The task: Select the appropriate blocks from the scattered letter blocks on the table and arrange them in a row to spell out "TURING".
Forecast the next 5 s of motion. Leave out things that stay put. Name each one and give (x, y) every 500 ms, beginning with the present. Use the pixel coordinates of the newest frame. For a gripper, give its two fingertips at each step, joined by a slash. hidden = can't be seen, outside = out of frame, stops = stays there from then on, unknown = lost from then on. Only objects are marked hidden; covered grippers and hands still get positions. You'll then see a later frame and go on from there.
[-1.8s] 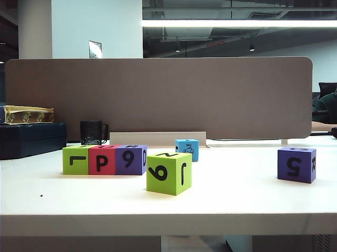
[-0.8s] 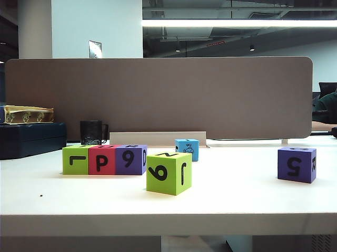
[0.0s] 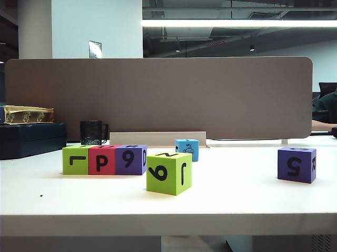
robot's left gripper: outside outside (15, 3)/(15, 3) (32, 9)/(32, 9) (32, 12)/(32, 12) (32, 12)/(32, 12) (32, 13)/(32, 12) (32, 12)/(32, 12) (34, 12)/(34, 12) (34, 12)/(34, 12) (36, 11)/(36, 11)
robot's right gripper: outside outside outside outside outside outside outside outside (307, 43)/(307, 43) (279, 54)/(279, 54) (263, 49)/(263, 49)

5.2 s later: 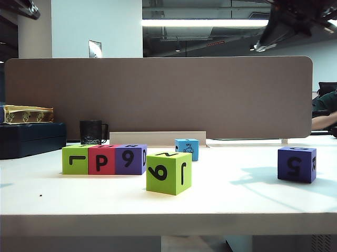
robot's left gripper: (38, 19)/(38, 19) (44, 34)/(44, 34) (52, 43)/(52, 43) (62, 44)/(62, 44) (97, 59)/(97, 59) (122, 66)/(122, 66) (145, 74)/(145, 74) (156, 61)/(156, 61) (165, 73)/(165, 73) (174, 83)/(174, 83) (180, 103)/(184, 102)
robot's right gripper: (257, 50)/(257, 50) (232, 61)/(232, 61) (220, 70)/(220, 70) (222, 78)/(222, 78) (237, 83)/(237, 83) (260, 83)/(260, 83) (263, 78)/(263, 78) (265, 80)/(265, 80) stops

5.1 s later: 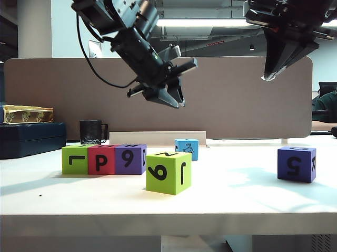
light blue block with fish picture: (187, 150) (187, 150) (186, 150) (186, 149) (188, 149) (188, 149) (188, 149) (188, 149) (188, 149) (189, 148) (190, 137)
robot's left gripper: (180, 107)/(185, 106) (175, 124)/(197, 119) (177, 146)/(201, 139) (177, 148)/(194, 144) (168, 134)/(187, 130) (167, 135)/(195, 130) (168, 134)/(195, 131) (173, 141)/(201, 138) (176, 147)/(198, 145) (179, 145)/(196, 143) (179, 135)/(196, 132)

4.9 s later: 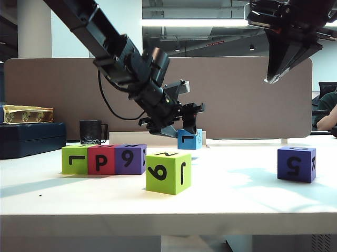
light blue block with fish picture: (190, 139) (192, 120) (185, 131) (194, 134) (196, 158) (187, 158) (187, 158) (186, 158) (185, 157) (184, 157) (187, 156)
robot's left gripper: (180, 136)/(197, 133) (176, 113)/(193, 110) (174, 125)/(187, 121) (185, 128)/(191, 127) (187, 148)/(191, 149) (175, 151)/(179, 156) (170, 153)/(181, 157) (176, 148)/(193, 150) (182, 150)/(194, 152) (182, 151)/(190, 154) (188, 148)/(194, 150)

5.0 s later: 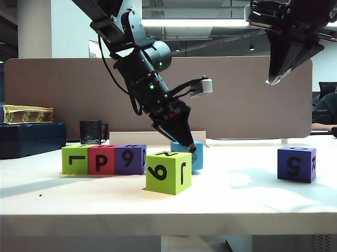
green block marked N, 9 and J: (169, 173) (169, 173) (169, 173) (169, 173) (169, 173) (169, 173) (169, 173) (169, 173) (170, 172) (195, 132) (223, 115)
robot's left gripper: (188, 147)/(194, 150) (190, 147)/(192, 151) (194, 146)/(195, 153) (194, 148)/(194, 156) (190, 143)/(192, 155) (175, 90)/(195, 89) (147, 117)/(181, 105) (147, 145)/(185, 143) (152, 172)/(183, 171) (181, 136)/(207, 130) (214, 118)/(239, 108)
robot's right gripper: (271, 83)/(271, 83) (271, 83)/(271, 83) (272, 84)/(272, 84) (272, 84)/(272, 84) (272, 84)/(272, 84) (272, 84)/(272, 84) (272, 84)/(272, 84) (275, 86)/(275, 86) (281, 88)/(281, 88) (283, 89)/(283, 89) (303, 91)/(303, 91)

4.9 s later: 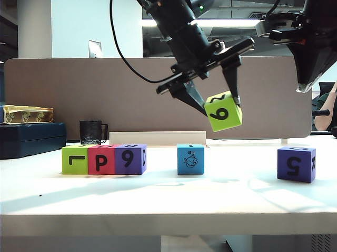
green block marked N, 9 and J: (223, 112) (225, 132) (226, 145) (227, 154) (226, 158) (224, 160) (224, 160) (224, 160) (222, 160) (219, 159) (217, 159)
robot's left gripper: (212, 117)/(237, 106) (217, 135)/(242, 126) (216, 148)/(239, 141) (217, 160)/(240, 153) (212, 161)/(248, 151) (211, 155)/(246, 145) (212, 139)/(248, 127) (221, 144)/(249, 137) (235, 155)/(256, 150) (218, 157)/(238, 155) (249, 138)/(271, 129)
robot's right gripper: (303, 91)/(303, 91) (304, 92)/(304, 92) (304, 91)/(304, 91) (305, 92)/(305, 92) (305, 92)/(305, 92) (306, 93)/(306, 93) (306, 92)/(306, 92) (321, 83)/(321, 83) (321, 82)/(321, 82) (321, 82)/(321, 82) (322, 68)/(322, 68)

